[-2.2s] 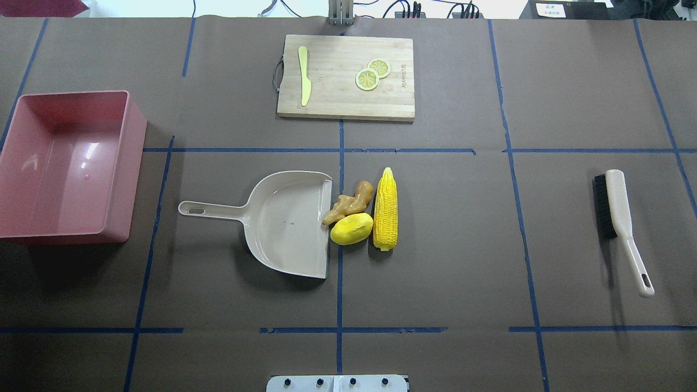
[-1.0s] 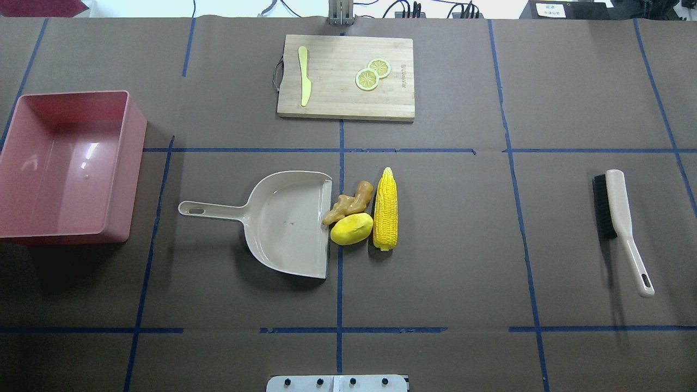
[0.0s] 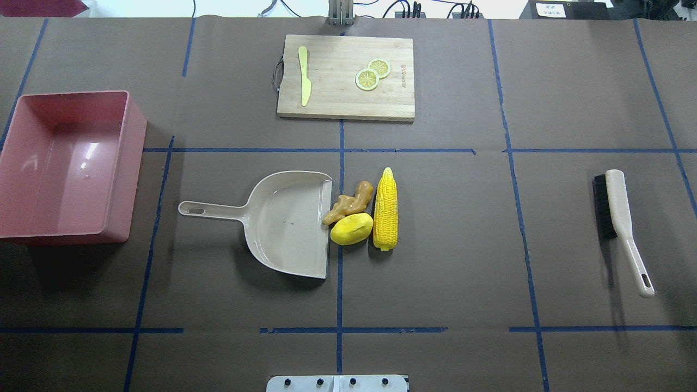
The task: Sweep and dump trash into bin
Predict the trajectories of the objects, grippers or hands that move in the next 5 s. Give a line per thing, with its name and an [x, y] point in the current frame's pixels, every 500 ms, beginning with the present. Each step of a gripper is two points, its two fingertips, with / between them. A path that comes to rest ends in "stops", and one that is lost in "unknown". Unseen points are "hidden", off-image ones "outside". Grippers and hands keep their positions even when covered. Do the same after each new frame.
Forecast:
robot's left gripper: outside outside [23, 86]/[53, 114] [49, 90]/[78, 119] [51, 95]/[80, 124] [53, 100]/[81, 128] [54, 100]/[82, 128] [53, 100]/[82, 129] [54, 99]/[83, 128] [51, 95]/[81, 124] [68, 99]/[95, 130]
robot's right gripper: outside outside [687, 168]/outside [654, 209]/outside [626, 241]/[670, 250] [605, 253]/[647, 259] [602, 259]/[643, 265] [604, 258]/[643, 264] [607, 259]/[644, 265] [618, 262]/[633, 265] [621, 255]/[633, 258]

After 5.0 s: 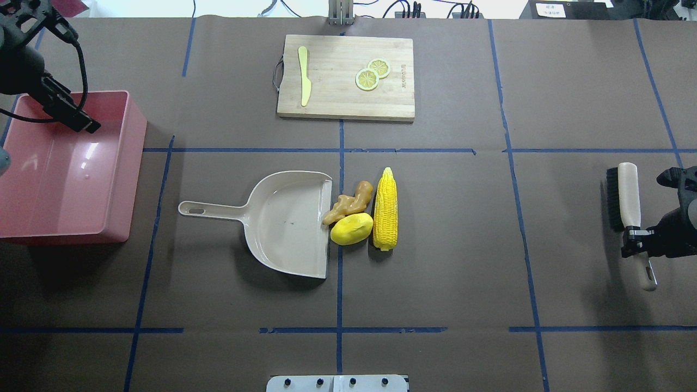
white brush with black bristles: [629, 215] [623, 201] [602, 179] [596, 173] [596, 174] [595, 174] [595, 174] [594, 175] [594, 175] [594, 177] [575, 185]
robot's left gripper: [67, 99]/[95, 130] [82, 99]/[102, 136] [138, 126]/[145, 170] [180, 152]/[179, 196] [193, 166]/[192, 208] [207, 178]/[205, 219] [212, 182]/[210, 222] [219, 195]/[216, 234] [222, 198]/[220, 230] [218, 202]/[218, 216] [212, 200]/[211, 215]
robot's right gripper: [621, 256]/[633, 258] [615, 246]/[628, 248] [593, 225]/[607, 227] [585, 220]/[600, 223] [585, 221]/[599, 224] [584, 221]/[599, 224] [585, 221]/[599, 224] [585, 221]/[600, 224] [584, 223]/[598, 225] [584, 224]/[599, 227] [580, 228]/[595, 231]

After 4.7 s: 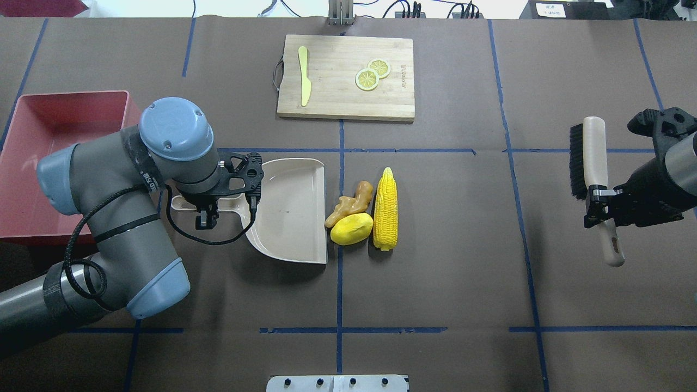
beige dustpan: [273, 209] [275, 214] [276, 219] stops
white brush with black bristles: [594, 177] [562, 191] [530, 204] [478, 212] [451, 211] [437, 213] [407, 222] [379, 229] [357, 233] [339, 235] [330, 237]
yellow corn cob: [386, 211] [386, 211] [386, 211] [386, 211] [386, 211] [385, 211] [381, 210] [362, 213] hidden hidden hidden
yellow lemon: [352, 229] [352, 229] [352, 229] [352, 229] [352, 229] [352, 229] [350, 229] [338, 234] [317, 239] [295, 241] [280, 240]
ginger root: [351, 205] [351, 205] [351, 205] [351, 205] [351, 205] [351, 205] [349, 204] [337, 198] [323, 190] [314, 183] [307, 184]
robot's right gripper: [584, 225]/[598, 227] [573, 230]/[588, 233] [536, 242]/[550, 245] [475, 257]/[489, 258] [444, 249]/[457, 250] [430, 256]/[442, 255] [403, 265]/[415, 264] [380, 267]/[392, 265] [357, 272]/[370, 270] [342, 273]/[355, 271] [333, 273]/[346, 271]

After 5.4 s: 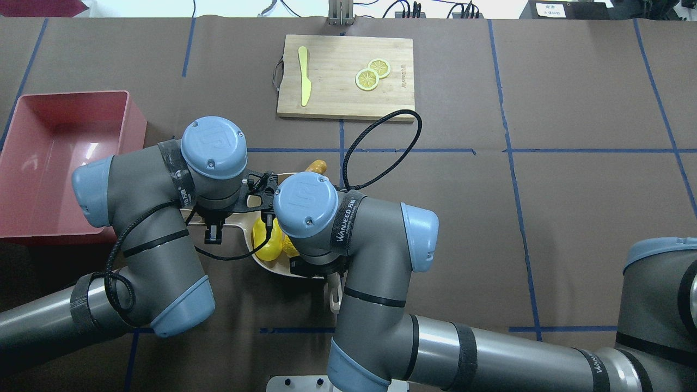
beige dustpan: [279, 223] [279, 219] [281, 213] [281, 211] [282, 212] [279, 197] [272, 174] [233, 138] [124, 86] [11, 66] [0, 83]
white brush with black bristles: [323, 238] [324, 237] [329, 230] [342, 213] [360, 191] [410, 164] [466, 142] [519, 121] [570, 108] [591, 109] [595, 114]
yellow corn cob: [295, 219] [299, 218] [300, 215] [299, 214] [300, 216] [296, 201] [289, 176] [250, 140] [142, 87] [18, 68] hidden
yellow lemon: [268, 238] [271, 234] [272, 227] [271, 224] [272, 227] [268, 213] [259, 192] [219, 160] [112, 113] hidden hidden
ginger root: [302, 184] [299, 185] [291, 182] [289, 179] [289, 181] [285, 167] [276, 143] [234, 105] [115, 53] hidden hidden
robot's left gripper: [217, 216]/[215, 230] [223, 213]/[221, 227] [223, 207]/[221, 221] [220, 207]/[219, 221] [223, 213]/[222, 226] [221, 204]/[220, 217] [214, 186]/[214, 200] [165, 158]/[166, 172] [56, 128]/[61, 142] outside outside
robot's right gripper: [326, 276]/[339, 273] [325, 276]/[337, 274] [327, 268]/[340, 266] [332, 256]/[345, 254] [355, 232]/[368, 231] [400, 209]/[414, 208] [461, 188]/[476, 188] [518, 170]/[533, 170] [569, 156]/[585, 157] [585, 162]/[601, 163] [588, 165]/[604, 166]

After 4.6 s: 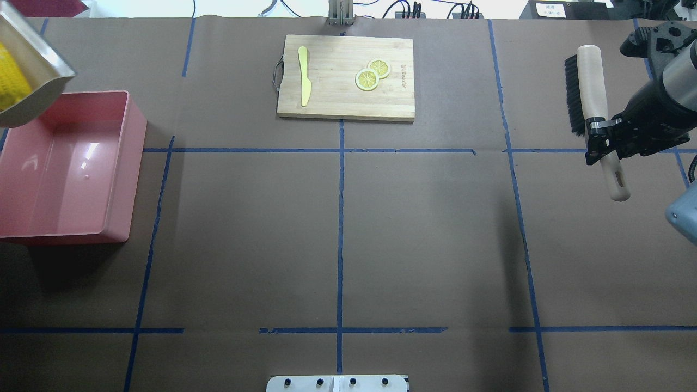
beige dustpan: [0, 65] [0, 85] [0, 110] [0, 130] hidden hidden hidden hidden [50, 118] [94, 135] [119, 148]
white brush with black bristles: [592, 110] [595, 115] [597, 119] [597, 120] [604, 130] [611, 141] [617, 152] [623, 165] [630, 178] [631, 194] [626, 206]
yellow corn cob: [4, 68] hidden hidden hidden hidden [106, 195] stops
robot's left gripper: outside outside outside outside outside outside outside outside outside [3, 146]/[5, 165] [31, 162]/[33, 180]
robot's right gripper: [586, 162]/[601, 163] [589, 166]/[604, 166] [590, 170]/[606, 171] [590, 171]/[606, 172] [594, 175]/[610, 176] [608, 190]/[624, 191] [616, 203]/[631, 203] [626, 213]/[641, 214] [627, 222]/[640, 223] [631, 236]/[643, 237] [626, 250]/[638, 250]

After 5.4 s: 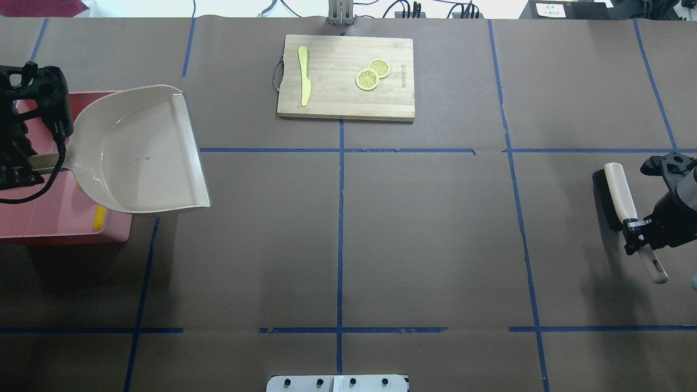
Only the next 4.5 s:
beige dustpan: [124, 151] [126, 153] [133, 159] [148, 166] [182, 174] [220, 183] [242, 190] [263, 205] [270, 212] [274, 212]
robot's left gripper: [36, 166]/[38, 184] [37, 167]/[39, 185] [43, 171]/[44, 189] [64, 176]/[65, 194] [112, 174]/[112, 190] [156, 180]/[155, 196] [188, 185]/[186, 199] [208, 201]/[206, 215] [215, 205]/[213, 220] [216, 202]/[215, 216]
robot's right gripper: [625, 254]/[638, 255] [623, 255]/[638, 255] [613, 250]/[650, 252] [616, 209]/[661, 213] [639, 162]/[684, 169] [649, 137]/[695, 144] [671, 125]/outside [688, 127]/outside stops

